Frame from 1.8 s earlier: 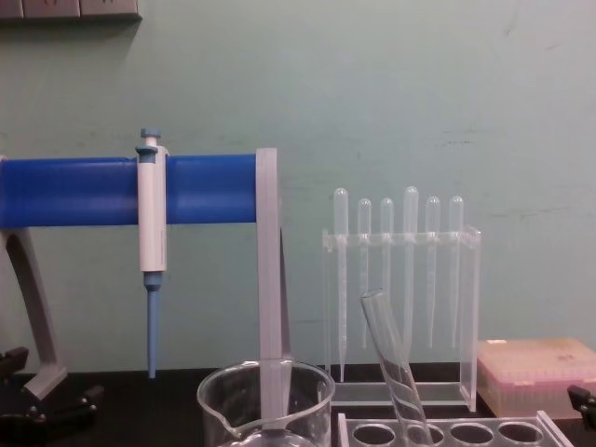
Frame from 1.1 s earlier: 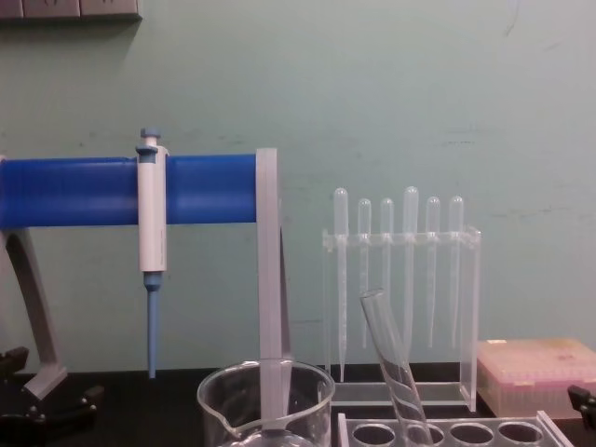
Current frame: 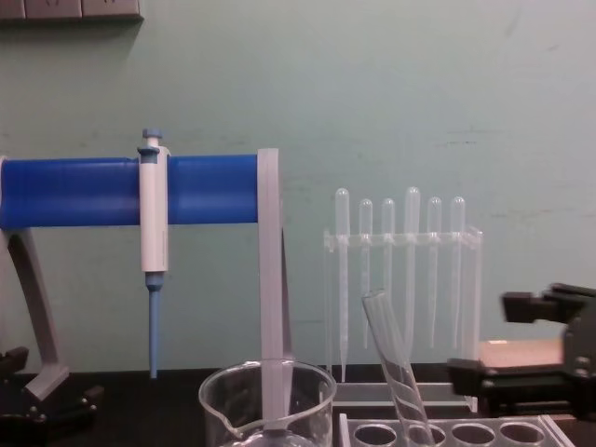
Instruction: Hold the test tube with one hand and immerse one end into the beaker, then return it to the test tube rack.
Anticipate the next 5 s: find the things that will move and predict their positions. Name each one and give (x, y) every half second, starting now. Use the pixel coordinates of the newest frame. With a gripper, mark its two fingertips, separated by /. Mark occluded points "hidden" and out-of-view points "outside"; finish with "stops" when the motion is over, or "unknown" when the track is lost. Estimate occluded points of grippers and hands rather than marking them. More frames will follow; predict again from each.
glass test tube: (410, 406) (410, 406) (410, 406) (409, 405) (410, 376) (430, 281) (438, 254) stops
robot's right gripper: (471, 383)/(521, 312) (392, 355)/(437, 313) (363, 375)/(408, 331) (366, 373)/(393, 347) (372, 335)/(384, 326) (402, 216)/(416, 211) (414, 187)/(428, 182) stops

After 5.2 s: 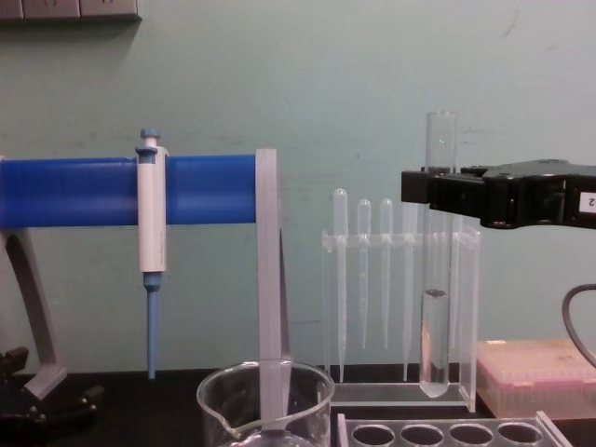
glass test tube: (438, 254) (438, 254) (438, 254) (438, 254) (403, 238) (312, 230) (273, 267) (271, 315) (269, 364) (268, 373) (267, 373)
robot's right gripper: (412, 190)/(426, 185) (412, 190)/(426, 185) (412, 190)/(426, 185) (412, 190)/(426, 185) (377, 165)/(391, 160) (279, 162)/(294, 158) (241, 209)/(257, 203) (234, 297)/(249, 288) (240, 315)/(256, 306) stops

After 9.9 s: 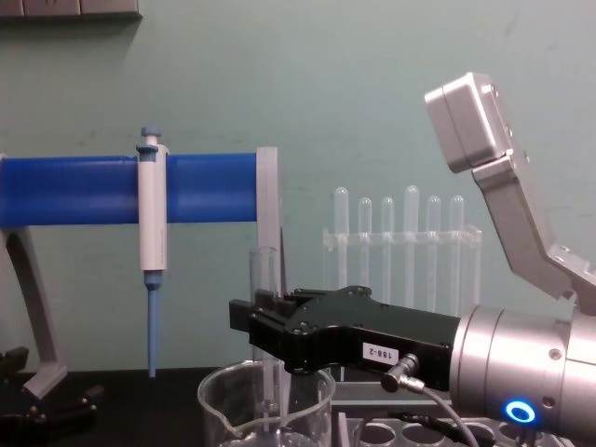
glass test tube: (267, 372) (267, 372) (267, 372) (267, 372) (267, 372) (267, 372) (267, 372) (267, 372) (267, 372) (267, 372) (271, 348)
robot's right gripper: (239, 314)/(255, 305) (239, 314)/(255, 305) (239, 314)/(255, 305) (239, 314)/(255, 305) (239, 314)/(255, 305) (239, 314)/(255, 305) (239, 314)/(255, 305) (239, 314)/(255, 305) (239, 314)/(255, 305) (239, 314)/(255, 305) (243, 294)/(259, 285)

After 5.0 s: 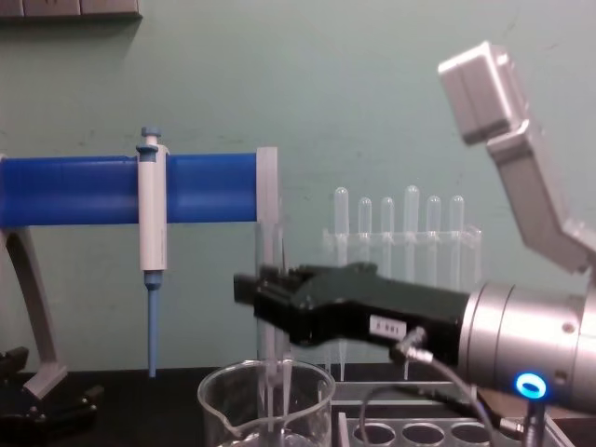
glass test tube: (271, 348) (337, 281) (404, 213) (438, 266) (440, 308) (436, 339) (435, 372) (438, 397) (431, 401) (422, 400) (422, 400)
robot's right gripper: (243, 294)/(259, 285) (256, 148)/(272, 143) (371, 114)/(386, 110) (418, 206)/(433, 199) (412, 244)/(427, 237) (409, 278)/(424, 271) (409, 318)/(423, 309) (410, 344)/(424, 335) (405, 362)/(431, 344) (452, 436)/(505, 386) (593, 403)/outside

